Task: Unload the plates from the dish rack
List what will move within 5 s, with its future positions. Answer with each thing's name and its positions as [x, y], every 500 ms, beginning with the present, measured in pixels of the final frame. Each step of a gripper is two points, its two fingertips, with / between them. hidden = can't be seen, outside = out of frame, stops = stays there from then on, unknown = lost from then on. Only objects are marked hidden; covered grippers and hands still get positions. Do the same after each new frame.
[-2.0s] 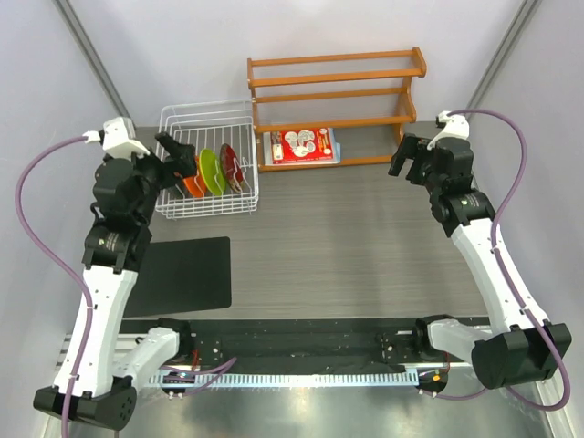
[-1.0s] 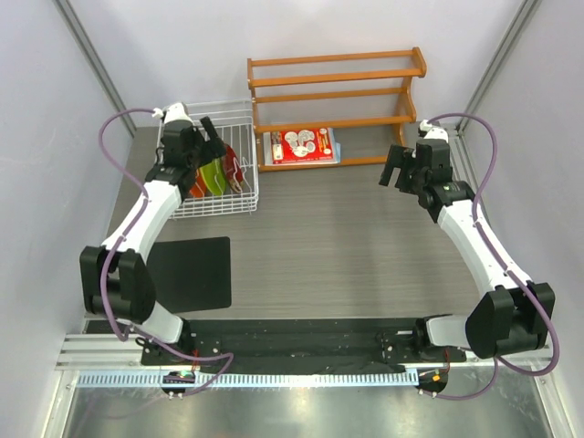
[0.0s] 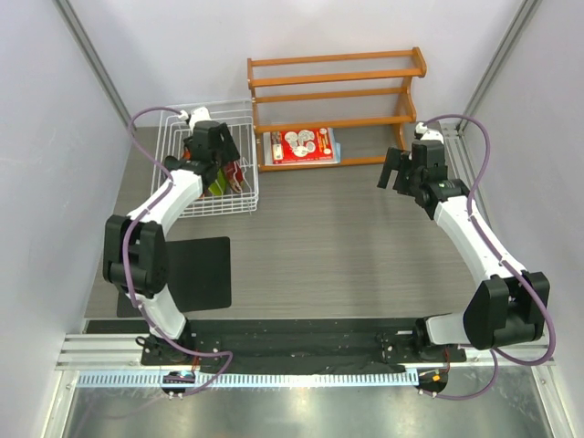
red floral plate: [232, 168] [232, 168] [232, 168] [231, 162] [238, 155] [283, 185] [312, 187] [321, 187] [344, 202] [353, 223] [355, 228]
robot's left gripper: [212, 158]/[232, 149] [218, 164]/[229, 159] [223, 167]/[223, 167] [222, 158]/[223, 158] [221, 140]/[222, 139] [269, 183]/[269, 183] [300, 183]/[301, 182] [306, 186]/[307, 186] [270, 182]/[297, 175] [208, 177]/[241, 167] [190, 182]/[220, 171]
robot's right gripper: [382, 179]/[413, 185] [382, 179]/[413, 186] [381, 180]/[412, 187] [381, 181]/[412, 187] [371, 181]/[401, 187] [345, 176]/[365, 184] [337, 185]/[349, 192] [335, 191]/[336, 191] [367, 199]/[368, 200] [366, 223]/[368, 224] [366, 225]/[380, 233]

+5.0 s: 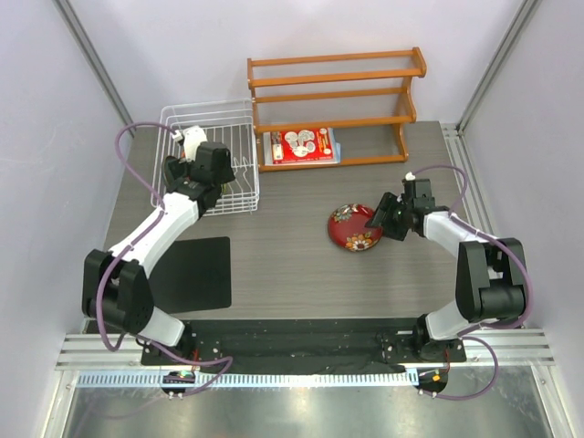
lime green plate: [212, 172] [212, 172] [212, 171] [213, 170] [213, 164] [229, 148] [287, 187] [309, 190] [321, 196] [346, 216] [355, 228]
robot's left gripper: [189, 181]/[219, 170] [194, 171]/[219, 162] [196, 169]/[211, 163] [202, 168]/[202, 168] [198, 164]/[198, 164] [210, 151]/[210, 151] [266, 186]/[266, 186] [290, 192]/[290, 192] [274, 193]/[289, 188] [210, 182]/[242, 173] [196, 183]/[230, 173]
robot's right gripper: [367, 225]/[381, 233] [381, 209]/[400, 217] [383, 212]/[402, 219] [383, 212]/[403, 219] [385, 208]/[410, 217] [371, 196]/[394, 203] [325, 188]/[341, 194] [323, 194]/[329, 197] [350, 197]/[351, 198] [374, 222]/[374, 222] [366, 229]/[380, 235]

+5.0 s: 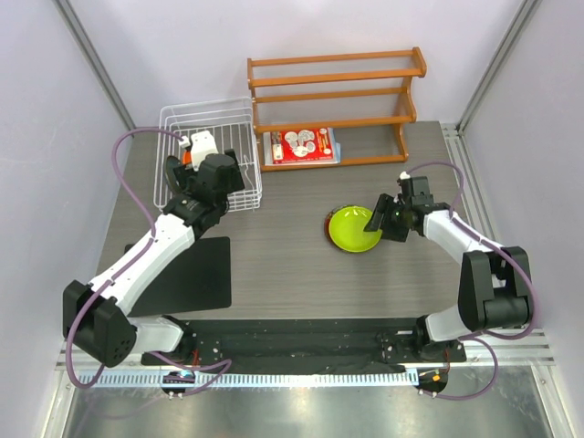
orange plate: [194, 173] [194, 173] [194, 173] [194, 173] [195, 173] [195, 171] [195, 162] [231, 163] [299, 192] [307, 193] [323, 199]
robot's left gripper: [196, 183]/[230, 173] [190, 184]/[222, 174] [176, 183]/[204, 172] [180, 169]/[201, 160] [183, 170]/[193, 165] [186, 173]/[186, 172] [173, 158]/[174, 157] [220, 171]/[221, 170] [283, 194]/[283, 193] [291, 194]/[291, 194] [290, 199]/[300, 195]
robot's right gripper: [365, 229]/[382, 236] [372, 218]/[395, 225] [374, 216]/[396, 223] [373, 220]/[396, 227] [372, 222]/[395, 229] [371, 223]/[393, 230] [371, 221]/[393, 228] [351, 207]/[371, 212] [327, 193]/[339, 199] [325, 195]/[336, 201] [332, 198]/[332, 198]

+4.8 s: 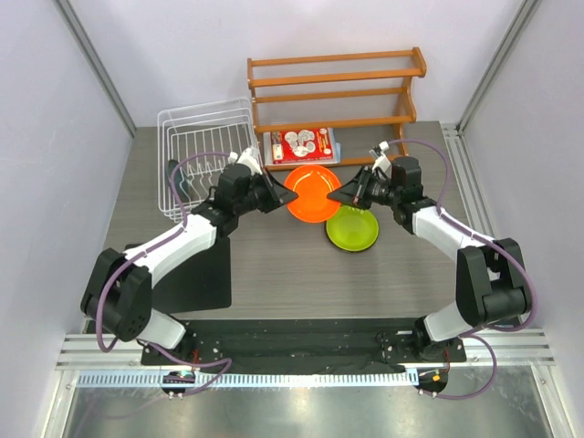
orange plate: [312, 193] [349, 212] [354, 226] stops
dark teal plate: [179, 181] [179, 181] [179, 181] hidden hidden [179, 181] [179, 181] [179, 180] [173, 170] [175, 155] [253, 178]
robot's left gripper: [296, 196]/[297, 196] [243, 194]/[273, 186] [192, 187]/[224, 177] [168, 189]/[198, 175] [165, 189]/[193, 176] [164, 178]/[185, 167] [163, 181]/[179, 172] [170, 184]/[173, 182] [168, 181]/[171, 179] [163, 160]/[166, 158] [248, 186]/[250, 184]
robot's right gripper: [329, 197]/[329, 197] [368, 214]/[369, 214] [366, 227]/[376, 232] [367, 222]/[388, 229] [370, 219]/[391, 226] [369, 221]/[391, 228] [369, 223]/[390, 230] [369, 224]/[390, 231] [368, 224]/[389, 231] [365, 221]/[386, 227] [340, 196]/[356, 201]

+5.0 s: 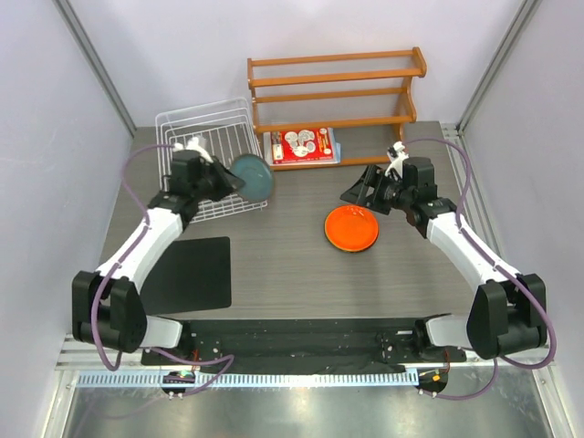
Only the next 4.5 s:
dark teal plate: [251, 178] [297, 190] [310, 196] [315, 198] [320, 200] [329, 205] [351, 214] [352, 222] [352, 226] [351, 226]
robot's left gripper: [241, 183]/[244, 182] [289, 196]/[291, 195] [306, 206]/[308, 206] [302, 202]/[304, 201] [303, 205]/[310, 201] [301, 204]/[318, 198] [240, 194]/[271, 189] [210, 199]/[243, 192] [206, 200]/[239, 193] [201, 202]/[235, 195]
robot's right gripper: [341, 197]/[358, 202] [328, 198]/[342, 204] [325, 204]/[335, 208] [332, 203]/[332, 204] [337, 204]/[338, 204] [352, 206]/[352, 207] [370, 219]/[371, 220] [371, 227]/[372, 228] [360, 222]/[379, 232] [392, 205]/[421, 217]

